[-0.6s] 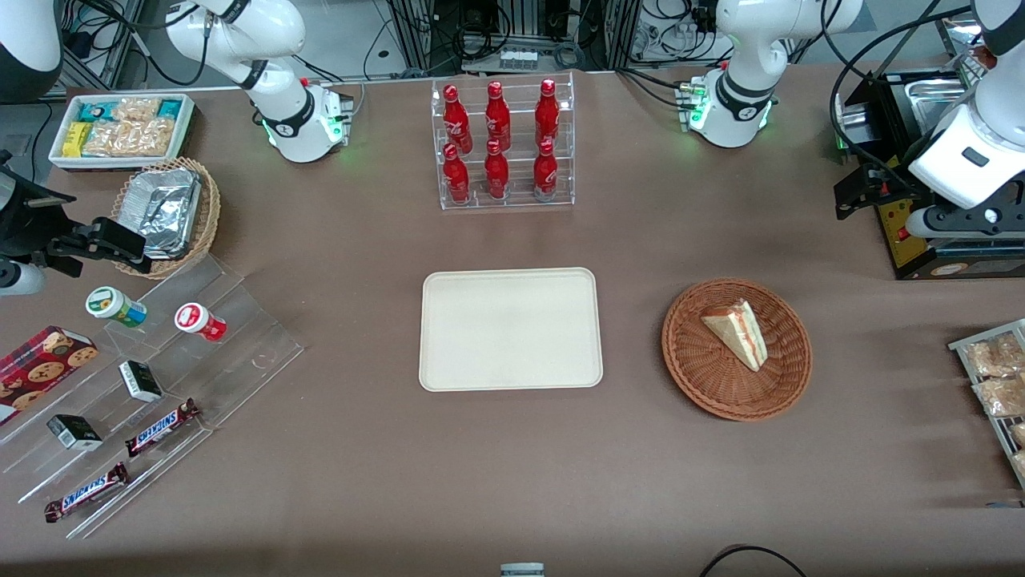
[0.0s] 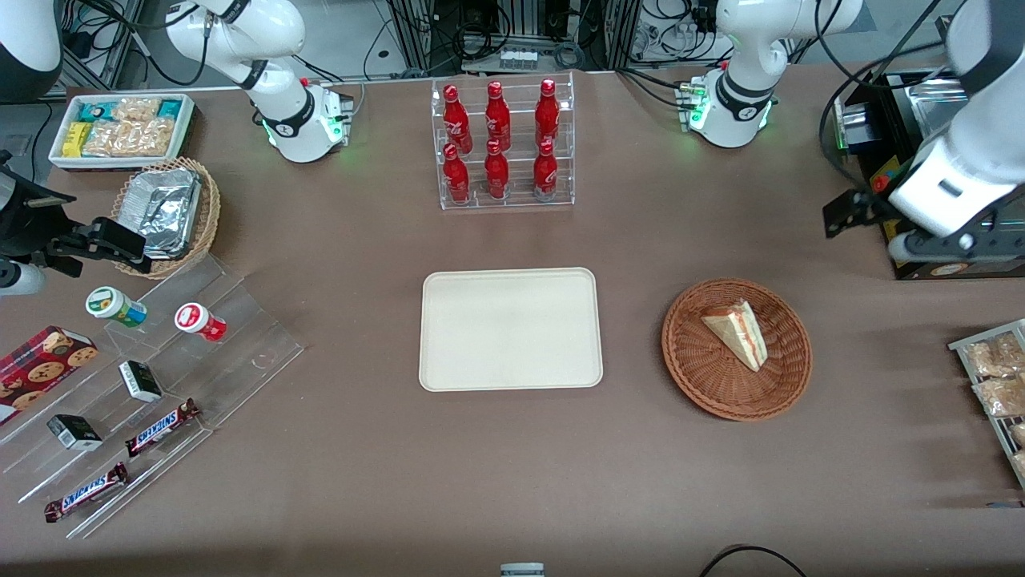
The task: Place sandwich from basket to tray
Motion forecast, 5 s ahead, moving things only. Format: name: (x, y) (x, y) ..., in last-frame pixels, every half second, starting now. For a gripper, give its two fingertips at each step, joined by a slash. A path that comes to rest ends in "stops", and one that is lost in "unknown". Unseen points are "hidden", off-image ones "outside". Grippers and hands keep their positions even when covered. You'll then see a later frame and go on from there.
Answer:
triangular sandwich: (737, 333) (737, 333) (737, 333) (737, 333) (737, 333) (737, 334) (738, 335) (734, 337) (737, 340) (706, 341) (663, 343)
gripper: (830, 233)/(894, 232) (793, 285)/(845, 276) (757, 311)/(799, 291) (738, 320)/(777, 300) (728, 321)/(766, 301) (721, 323)/(758, 303) (727, 316)/(742, 309) (729, 316)/(736, 313) (733, 318)/(740, 315) (696, 308)/(704, 306) (647, 301)/(655, 300)

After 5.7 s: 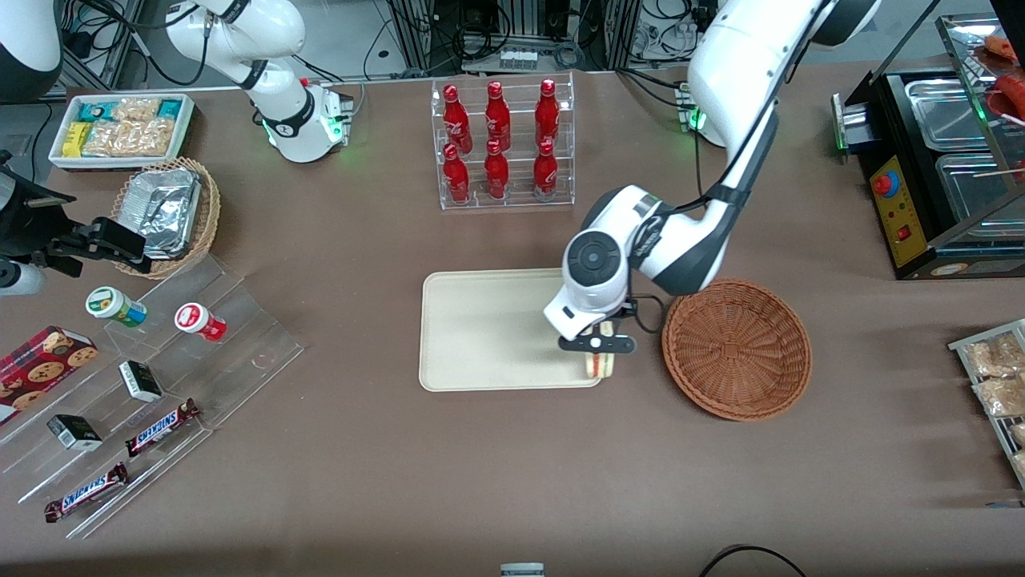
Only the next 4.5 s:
triangular sandwich: (599, 346) (566, 345) (555, 342) stops
gripper: (598, 317)/(606, 317) (568, 318)/(576, 319) (557, 317)/(564, 318) (550, 316)/(564, 318) (536, 316)/(578, 318) (541, 327)/(585, 328) (584, 347)/(635, 342) (676, 367)/(732, 355) (786, 357)/(844, 343) (830, 285)/(898, 282)

